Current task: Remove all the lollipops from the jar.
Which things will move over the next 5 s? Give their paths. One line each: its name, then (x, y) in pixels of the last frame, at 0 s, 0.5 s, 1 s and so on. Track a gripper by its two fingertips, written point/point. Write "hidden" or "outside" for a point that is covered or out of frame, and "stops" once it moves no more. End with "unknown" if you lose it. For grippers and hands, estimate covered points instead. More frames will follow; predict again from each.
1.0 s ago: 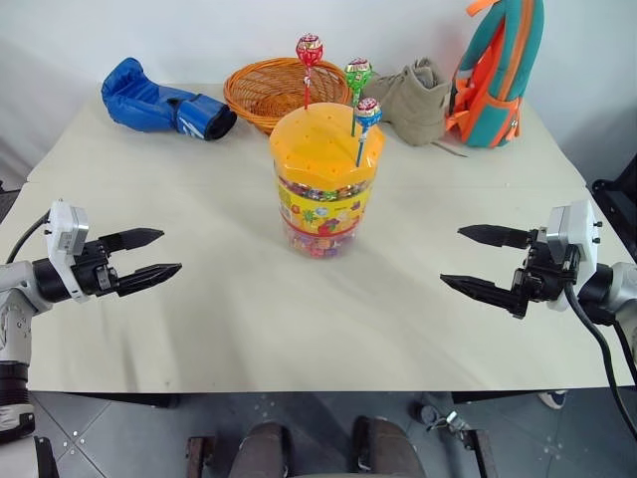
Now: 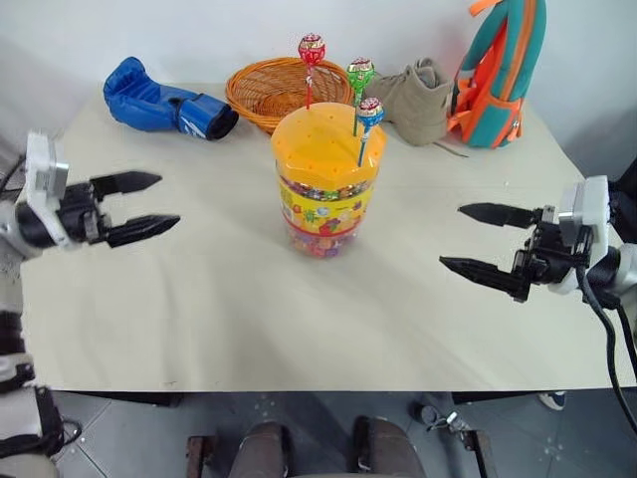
red lollipop: (310, 67) (317, 65) (318, 64) (312, 49) (295, 16) (206, 118) (195, 243) (199, 247) (196, 248) (189, 251) (183, 253)
blue lollipop: (366, 126) (374, 126) (374, 126) (374, 126) (374, 126) (374, 125) (380, 124) (380, 124) (377, 124) (369, 123) (362, 122)
green lollipop: (357, 91) (365, 90) (366, 89) (367, 89) (365, 90) (365, 88) (372, 87) (372, 87) (369, 86) (360, 85) (353, 85)
left gripper: (162, 177)/(180, 218) (261, 93)/(279, 140) (314, 70)/(332, 104) (315, 53)/(329, 68) (305, 5)/(315, 11) (215, 124)/(223, 129) (201, 248)/(207, 252) (194, 223)/(210, 237) (179, 170)/(204, 200) (179, 146)/(195, 188) (174, 130)/(183, 181)
right gripper: (457, 209)/(439, 259) (449, 157)/(425, 212) (449, 142)/(420, 199) (459, 143)/(427, 199) (461, 138)/(432, 198) (434, 195)/(426, 258) (422, 227)/(424, 290) (430, 217)/(427, 278) (421, 192)/(410, 246) (385, 156)/(367, 198) (345, 128)/(331, 151)

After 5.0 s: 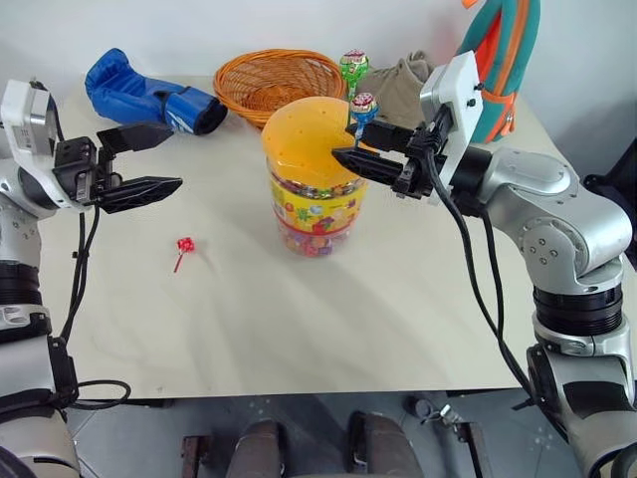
blue lollipop: (362, 122) (357, 82) (459, 155) (448, 257) (426, 303) (426, 330) (425, 323) (424, 325) stops
green lollipop: (353, 85) (346, 84) (346, 84) (353, 84) (353, 84) (347, 83) (348, 77) (357, 55) (367, 33) (404, 55) (443, 213)
left gripper: (174, 130)/(183, 181) (163, 148)/(169, 201) (193, 203)/(186, 261) (235, 238)/(220, 300) (241, 240)/(225, 303) (208, 202)/(204, 261) (162, 151)/(180, 192) (163, 150)/(178, 193) (165, 148)/(177, 195) (182, 147)/(188, 201) (257, 214)/(247, 270)
right gripper: (345, 128)/(331, 151) (348, 84)/(339, 92) (450, 154)/(444, 160) (442, 256)/(437, 261) (446, 249)/(424, 273) (432, 143)/(400, 182) (376, 77)/(345, 112) (372, 53)/(350, 78) (368, 28)/(355, 43) (397, 52)/(390, 60) (439, 214)/(433, 218)

